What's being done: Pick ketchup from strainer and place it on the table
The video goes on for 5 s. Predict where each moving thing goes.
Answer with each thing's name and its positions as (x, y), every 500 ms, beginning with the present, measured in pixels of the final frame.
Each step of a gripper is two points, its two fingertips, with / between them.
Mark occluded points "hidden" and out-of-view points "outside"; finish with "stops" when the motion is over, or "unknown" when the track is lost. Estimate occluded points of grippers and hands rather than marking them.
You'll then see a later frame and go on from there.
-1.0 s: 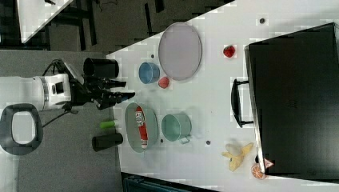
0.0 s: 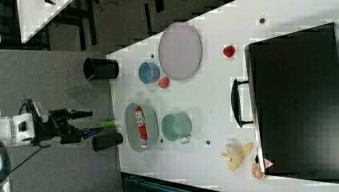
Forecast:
red ketchup bottle: (141, 126) (141, 126) (141, 126) (141, 126) (141, 126) (141, 125) (141, 124) (123, 122) (110, 117) (135, 96) (160, 75)
black robot gripper: (92, 114)/(103, 129) (91, 123)/(102, 133) (100, 130)/(109, 134) (123, 132)/(129, 133) (136, 132)/(140, 131) (139, 129)/(143, 128) (142, 126)/(145, 126) (125, 125)/(129, 125) (114, 121)/(119, 121) (140, 102)/(144, 101) (165, 82)/(170, 81)

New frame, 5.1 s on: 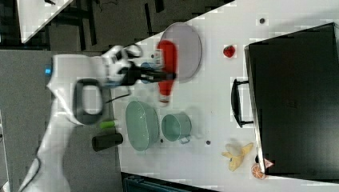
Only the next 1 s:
red ketchup bottle: (166, 69) (198, 86) (198, 97)
black robot gripper: (171, 77)/(176, 76) (202, 93)/(207, 93) (202, 102)/(207, 102)

